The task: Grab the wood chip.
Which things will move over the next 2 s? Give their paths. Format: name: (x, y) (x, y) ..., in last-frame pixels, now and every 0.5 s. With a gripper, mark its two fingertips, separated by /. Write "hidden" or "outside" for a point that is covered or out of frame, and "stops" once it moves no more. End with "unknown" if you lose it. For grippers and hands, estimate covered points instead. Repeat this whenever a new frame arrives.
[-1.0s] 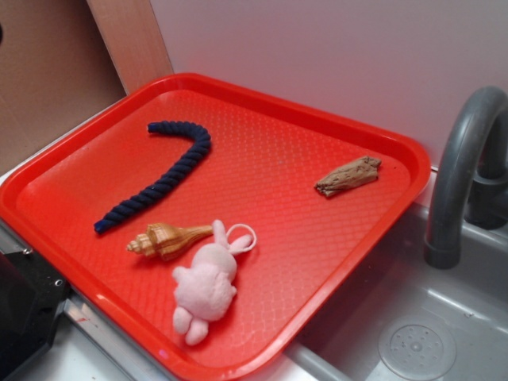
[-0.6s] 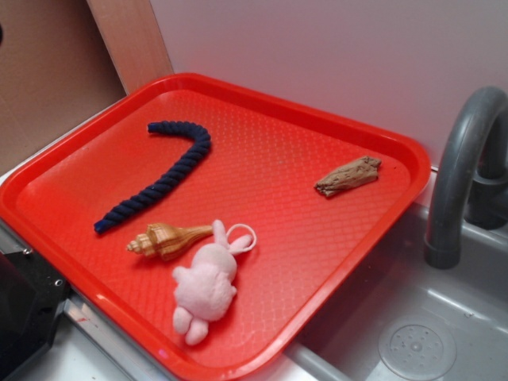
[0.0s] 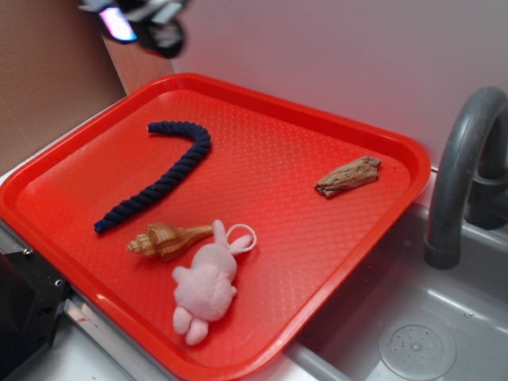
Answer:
robot's right gripper: (135, 18)/(170, 30) (281, 71)/(318, 96) (333, 125)/(371, 157) (354, 141)/(391, 176) (363, 150)/(384, 171)

